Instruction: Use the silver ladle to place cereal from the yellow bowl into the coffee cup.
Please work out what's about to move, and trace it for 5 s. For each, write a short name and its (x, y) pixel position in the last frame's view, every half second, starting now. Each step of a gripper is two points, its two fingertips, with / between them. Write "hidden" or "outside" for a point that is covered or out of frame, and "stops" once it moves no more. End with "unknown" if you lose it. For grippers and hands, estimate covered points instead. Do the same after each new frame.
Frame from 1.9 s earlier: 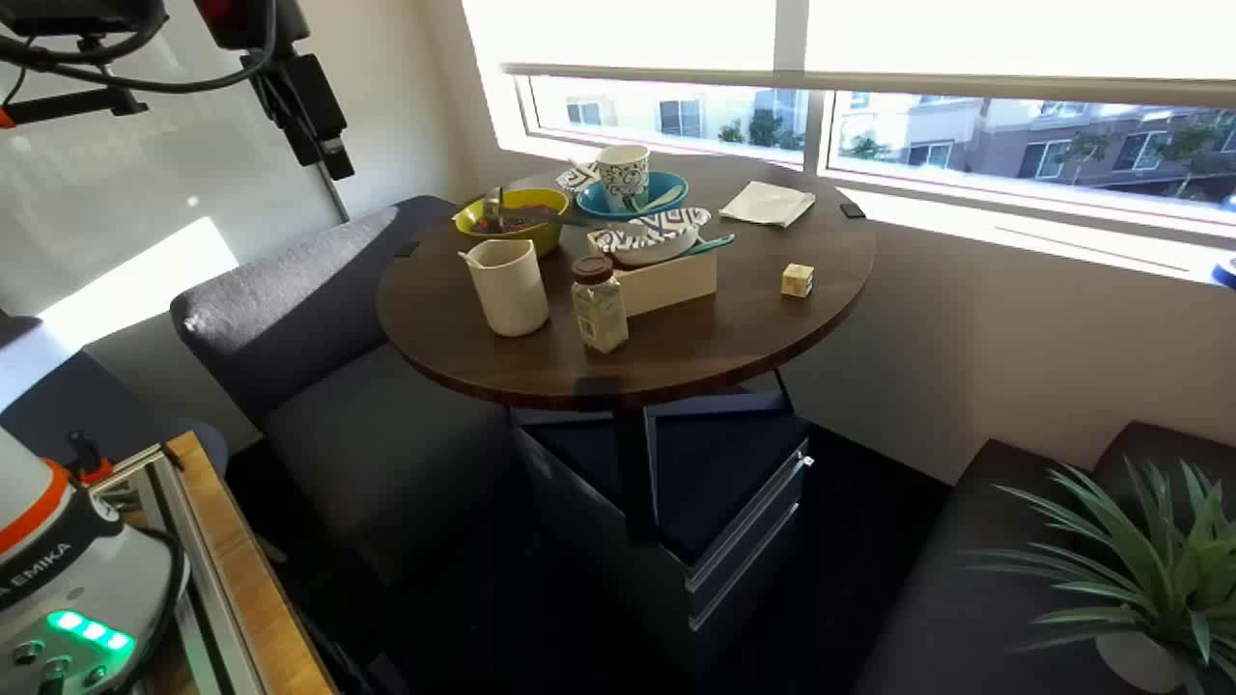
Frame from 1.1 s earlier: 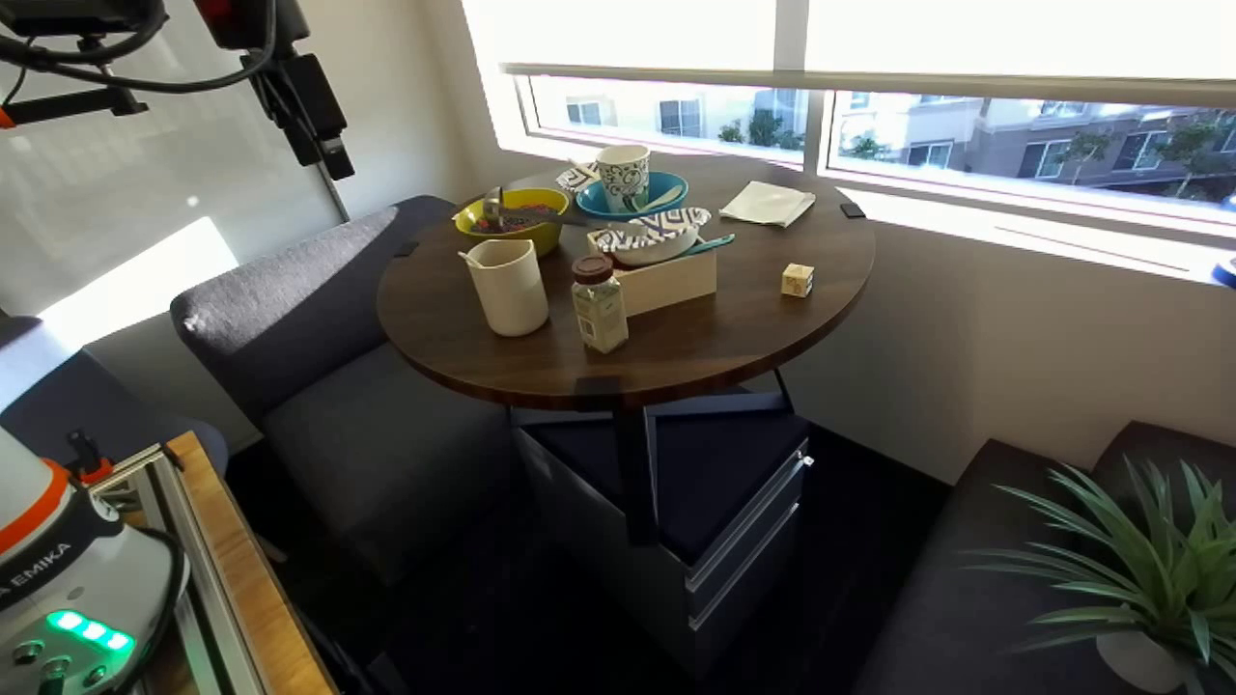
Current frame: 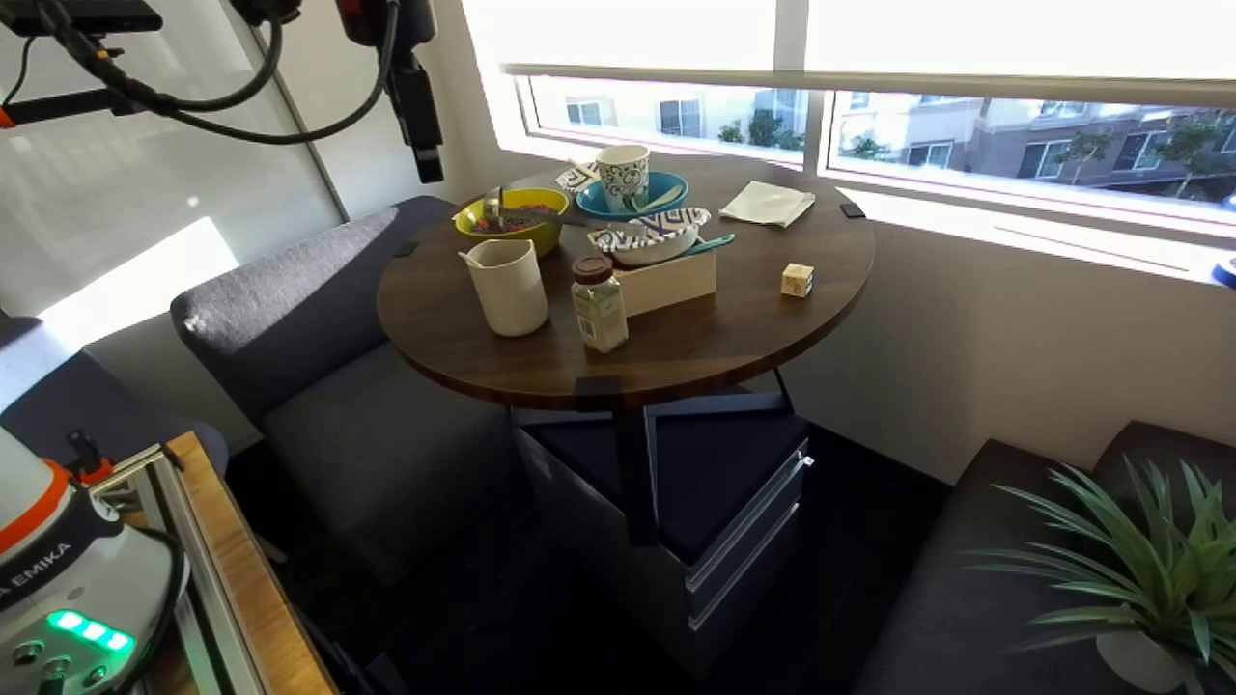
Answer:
gripper: (432, 182)/(416, 148) (485, 173)/(493, 146) (488, 177)/(517, 158) (487, 180)/(518, 162) (493, 187)/(523, 174) (509, 203)/(537, 192) (525, 213)/(537, 207) (512, 218)/(521, 216) stops

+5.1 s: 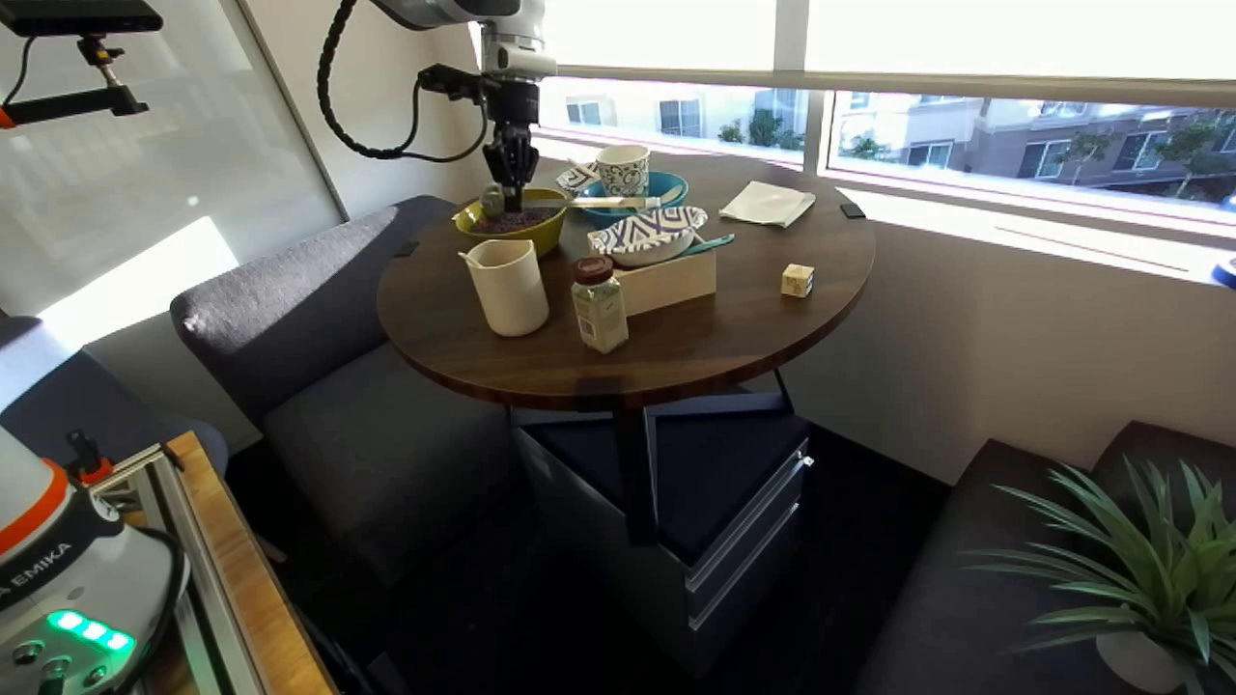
silver ladle: (552, 203) (544, 209) (535, 216) (532, 217) (542, 206) (551, 191) (559, 179) (560, 178) (561, 175) (562, 164) (559, 154)
gripper: (513, 213)/(515, 213) (486, 213)/(488, 213) (484, 220)/(485, 220) (492, 227)/(494, 227) (505, 221)/(506, 221) (512, 215)/(513, 215) (525, 211)/(526, 211) (525, 211)/(526, 211) (525, 209)/(526, 209) (532, 201)/(533, 201) (535, 196)/(536, 196)

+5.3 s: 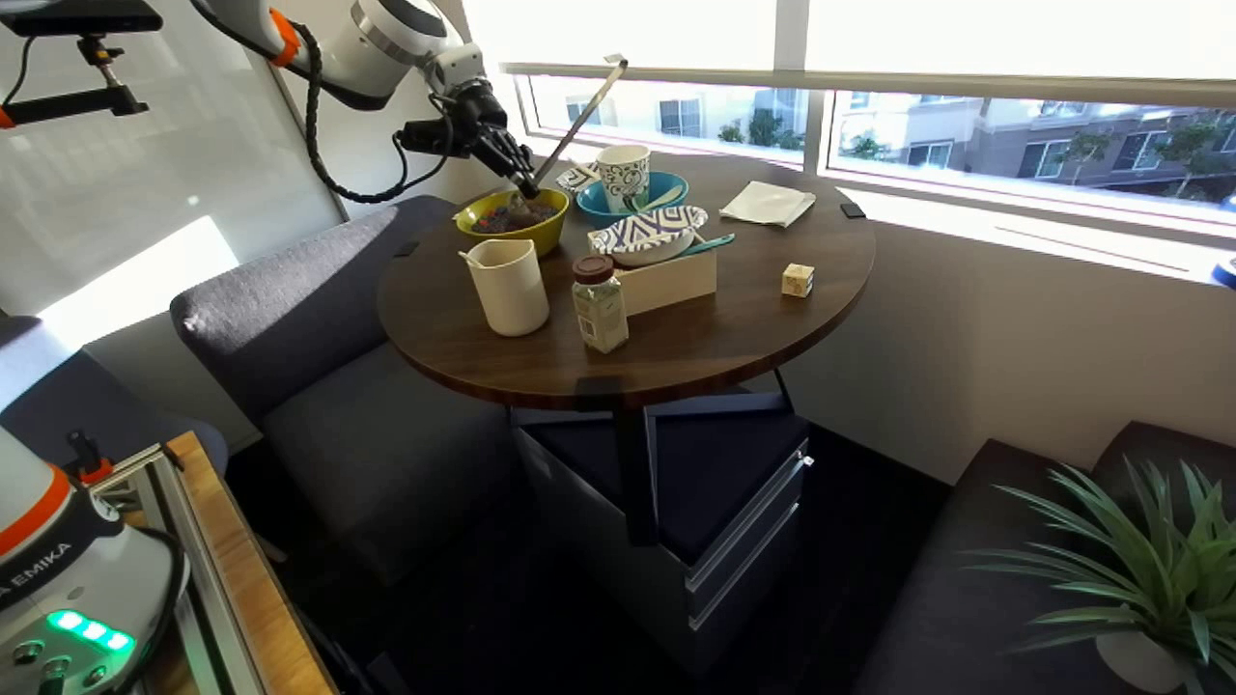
silver ladle: (558, 149) (553, 140) (547, 137) (534, 138) (519, 132) (504, 121) (486, 93) (478, 61) (484, 49) (504, 42) (544, 38)
gripper: (535, 194)/(536, 194) (538, 188)/(539, 188) (534, 187)/(535, 187) (525, 193)/(526, 192) (516, 195)/(517, 195) (514, 182)/(515, 181) (499, 144)/(500, 143) (492, 90)/(493, 89) (494, 74)/(495, 73) (516, 54)/(517, 52) (556, 61)/(556, 60)

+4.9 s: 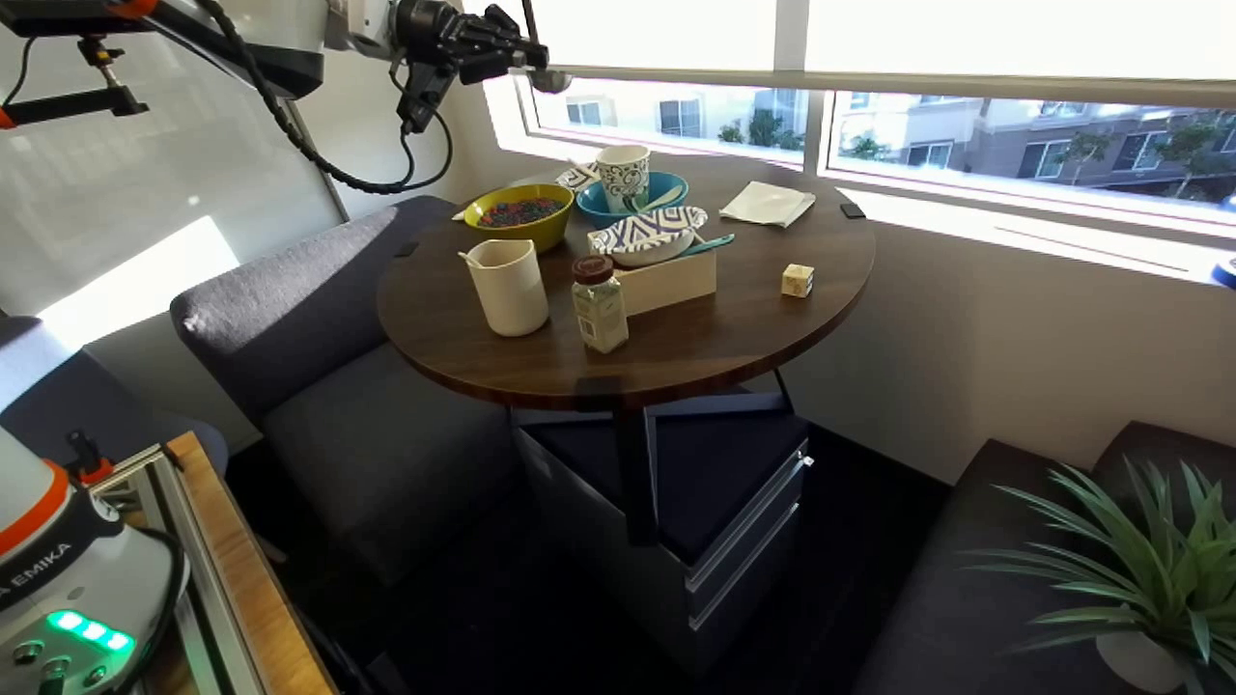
silver ladle: (535, 37) (570, 43) (602, 54) (619, 65) (633, 73) (645, 94) (651, 107) (657, 121) (662, 134) stops
gripper: (546, 55)/(547, 53) (579, 86)/(580, 84) (602, 107)/(603, 106) (607, 115)/(608, 113) (615, 122)/(616, 121) (616, 139)/(616, 138) stops

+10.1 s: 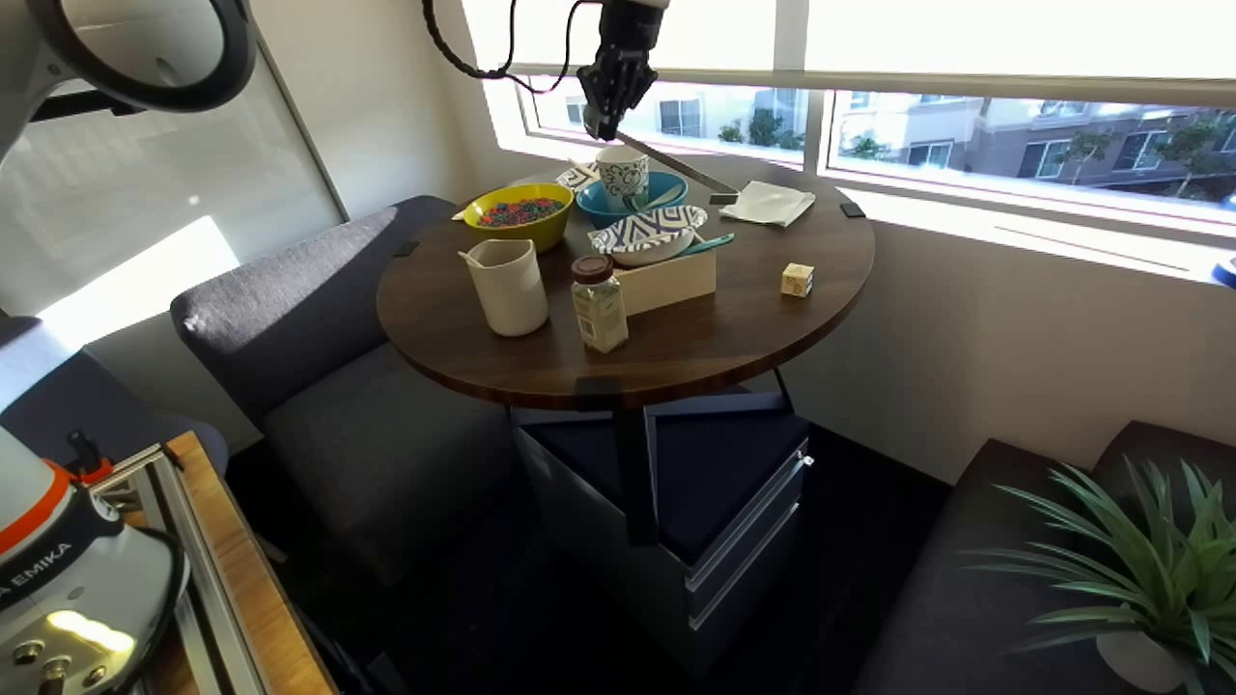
silver ladle: (666, 160) (662, 154) (658, 148) (651, 134) (632, 87) (598, 80) (595, 76) (588, 96) (581, 114) (580, 130) (577, 149)
gripper: (606, 143)/(608, 143) (609, 142)/(610, 142) (606, 144)/(608, 144) (607, 119)/(609, 119) (592, 103)/(594, 102) (548, 109)/(550, 109) (559, 100)/(560, 100) (542, 124)/(542, 123) (539, 127)/(540, 126) (540, 139)/(541, 138) (538, 173)/(539, 172)

